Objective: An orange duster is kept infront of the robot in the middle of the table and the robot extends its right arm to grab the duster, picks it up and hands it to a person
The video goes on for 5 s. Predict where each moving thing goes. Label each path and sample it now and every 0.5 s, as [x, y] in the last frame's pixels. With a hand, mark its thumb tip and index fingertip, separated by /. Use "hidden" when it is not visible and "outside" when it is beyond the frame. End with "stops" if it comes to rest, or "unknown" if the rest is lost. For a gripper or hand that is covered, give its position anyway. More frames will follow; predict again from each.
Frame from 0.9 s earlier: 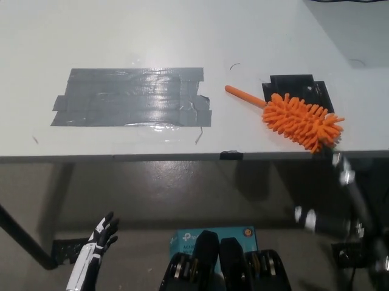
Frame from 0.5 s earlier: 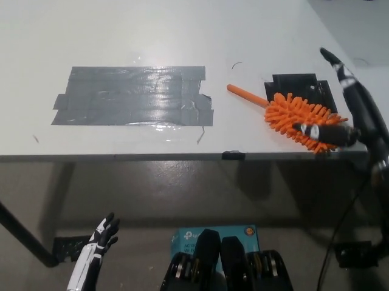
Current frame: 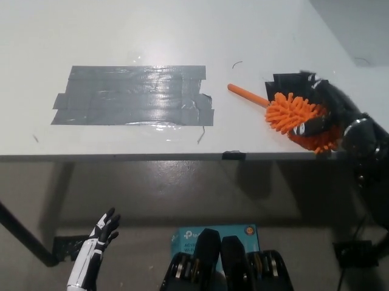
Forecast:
orange duster: [294, 118] [288, 116] [296, 104] [305, 98] [310, 96] [293, 99] [257, 102] [245, 101] [245, 102] [246, 82] hidden
left robot hand: [117, 224]/[113, 209] [118, 221]/[114, 206] [119, 220]/[115, 200] [115, 215]/[112, 195] [112, 211]/[111, 192] [112, 210]/[111, 191] [114, 210]/[111, 191] [118, 211]/[111, 190] [123, 212]/[111, 189] [123, 210]/[111, 187] [123, 207]/[111, 185]
right robot hand: [289, 132]/[301, 72] [282, 138]/[301, 86] [285, 120]/[303, 81] [298, 105]/[310, 75] [312, 90]/[320, 71] [302, 87]/[316, 87] [266, 92]/[279, 95] [255, 92]/[265, 95] [255, 94]/[263, 97] [258, 75]/[257, 77] [277, 63]/[265, 50]
human hand: outside outside outside outside outside outside outside [202, 2]/[195, 35] [231, 67]/[219, 78] [235, 46]/[224, 56] outside

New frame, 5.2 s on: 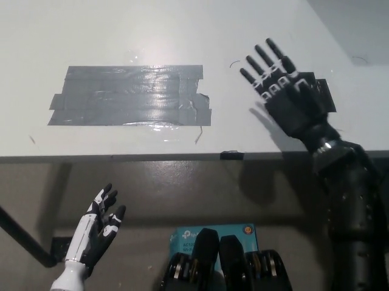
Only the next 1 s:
left robot hand: [123, 206]/[111, 184] [124, 206]/[111, 186] [114, 206]/[112, 190]
right robot hand: [285, 58]/[268, 39] [298, 155]/[294, 104] [303, 206]/[306, 177]

